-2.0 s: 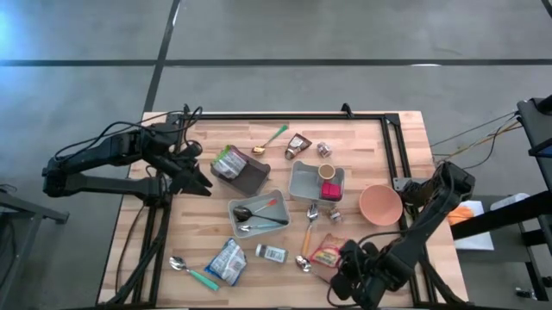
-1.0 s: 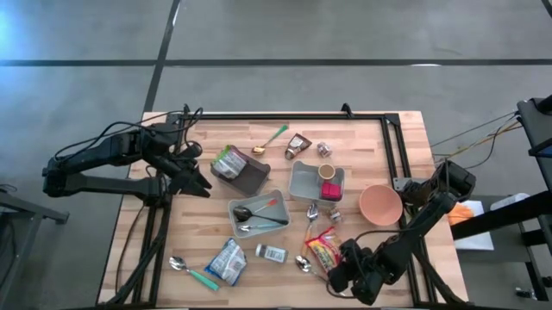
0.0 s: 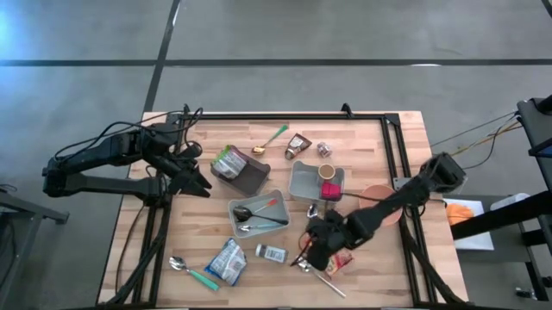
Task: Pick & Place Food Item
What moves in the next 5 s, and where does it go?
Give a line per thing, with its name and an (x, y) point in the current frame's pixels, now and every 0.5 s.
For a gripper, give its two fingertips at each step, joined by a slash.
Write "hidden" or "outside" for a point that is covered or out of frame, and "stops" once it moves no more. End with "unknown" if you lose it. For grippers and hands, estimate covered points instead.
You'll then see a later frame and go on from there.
red snack bag: (333, 256) (333, 256) (333, 256) (334, 256) (335, 255) (336, 253) (329, 249) (300, 210) (282, 184) (272, 176) (264, 173)
robot's left gripper: (211, 188)/(209, 196) (211, 188)/(209, 197) (212, 187)/(210, 196) (212, 188)/(209, 197) (210, 189)/(209, 197) (211, 188)/(209, 197) (210, 189)/(209, 197) (211, 187)/(210, 195) (216, 172)/(221, 179) (233, 169)/(240, 174) (250, 166)/(257, 174)
robot's right gripper: (308, 251)/(316, 234) (310, 245)/(314, 226) (308, 251)/(313, 233) (306, 252)/(312, 234) (310, 248)/(313, 238) (311, 244)/(311, 244) (305, 238)/(305, 238) (278, 204)/(278, 204) (258, 172)/(258, 172) (261, 151)/(261, 151) (258, 142)/(258, 142)

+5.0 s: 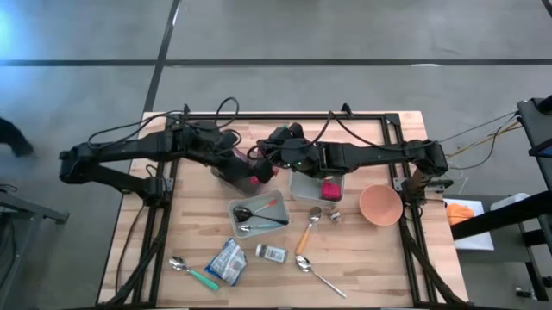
red snack bag: (264, 173) (258, 175) (267, 184) (282, 190) (294, 194) (291, 190) (284, 188) (284, 192) (283, 193) (281, 195) (269, 189)
robot's left gripper: (250, 166)/(257, 174) (251, 163)/(257, 179) (254, 180)/(251, 198) (262, 162)/(244, 184) (283, 160)/(264, 180) (292, 177)/(268, 197) (290, 180)/(270, 196) (282, 187)/(274, 194) (281, 189)/(273, 195) (278, 190)/(270, 196) (271, 185)/(263, 191)
robot's right gripper: (258, 142)/(258, 142) (253, 152)/(253, 152) (256, 170)/(256, 170) (297, 189)/(297, 189) (301, 181)/(301, 181) (299, 173)/(299, 173) (291, 175)/(291, 175) (294, 181)/(294, 181) (294, 182)/(294, 182) (293, 181)/(292, 180) (306, 184)/(285, 171)

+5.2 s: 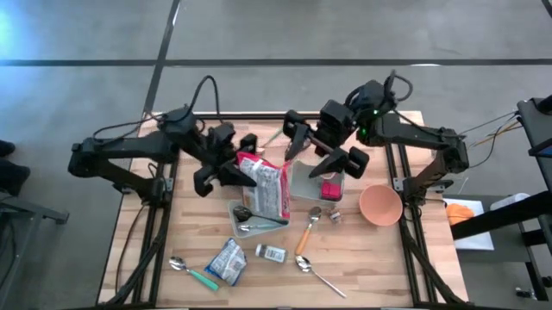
red snack bag: (265, 187) (241, 151) (236, 149) (238, 153) (235, 156) (233, 158) (232, 159) (233, 161) stops
robot's left gripper: (263, 177)/(257, 183) (239, 144)/(241, 148) (233, 142)/(238, 146) (237, 152)/(241, 156) (234, 154)/(238, 157) (231, 157)/(236, 160) (231, 159)/(235, 162) (230, 161)/(235, 165) (232, 164)/(237, 167) (231, 164)/(239, 170) (233, 156)/(244, 166)
robot's right gripper: (309, 175)/(286, 160) (301, 169)/(283, 157) (306, 173)/(288, 162) (319, 172)/(304, 158) (310, 168)/(299, 155) (302, 170)/(292, 158) stops

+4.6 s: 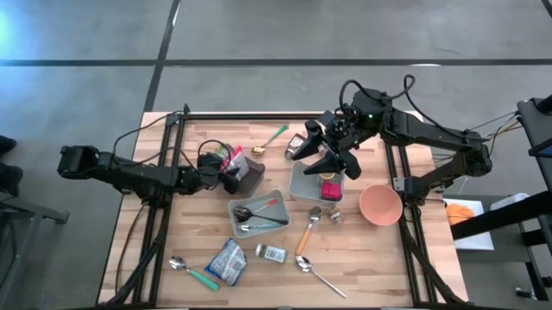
robot's left gripper: (231, 163)/(240, 169) (230, 153)/(242, 163) (231, 140)/(244, 150) (241, 150)/(249, 163) (238, 156)/(246, 169) (236, 165)/(243, 177) (227, 160)/(231, 175) (224, 161)/(229, 176) (223, 163)/(227, 178) stops
robot's right gripper: (304, 173)/(293, 160) (305, 173)/(294, 161) (308, 180)/(296, 167) (291, 184)/(285, 173) (296, 202)/(295, 192) (289, 192)/(298, 185) (292, 199)/(305, 199) (290, 201)/(302, 202) (279, 207)/(292, 208) stops

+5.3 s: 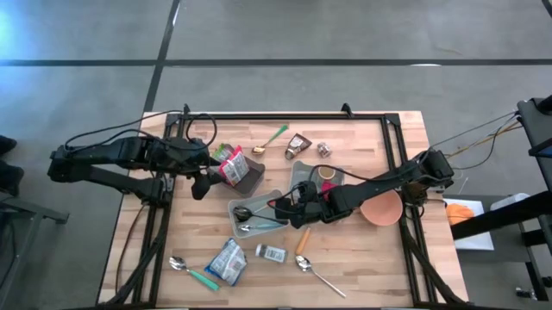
spoon with wooden handle: (308, 230) (308, 230) (308, 230) (308, 230) (308, 230) (308, 230) hidden hidden hidden hidden (304, 213)
robot's right gripper: (280, 207)/(293, 208) (280, 213)/(293, 215) (286, 208)/(299, 211) (297, 213)/(311, 217) (303, 216)/(316, 220) (300, 222)/(314, 227) (305, 222)/(315, 225) (311, 215)/(315, 216) (308, 214)/(308, 214) (299, 220)/(299, 220) (298, 213)/(298, 213)

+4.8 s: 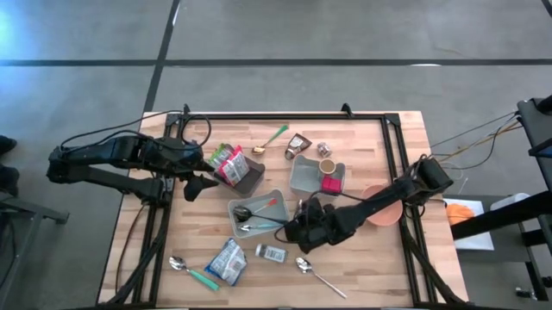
spoon with wooden handle: (304, 221) (304, 201) (281, 194) (269, 197) (265, 206) (261, 213) stops
robot's left gripper: (214, 170)/(218, 184) (214, 170)/(218, 184) (214, 174)/(217, 188) (212, 178)/(215, 191) (210, 178)/(212, 190) stops
robot's right gripper: (297, 217)/(297, 217) (296, 200)/(297, 199) (269, 186)/(269, 186) (255, 197)/(255, 197) (251, 210)/(251, 210) (251, 217)/(251, 217) (256, 217)/(256, 217) (256, 216)/(256, 215) (257, 219)/(257, 213) (252, 219)/(250, 207) (262, 191)/(264, 177)

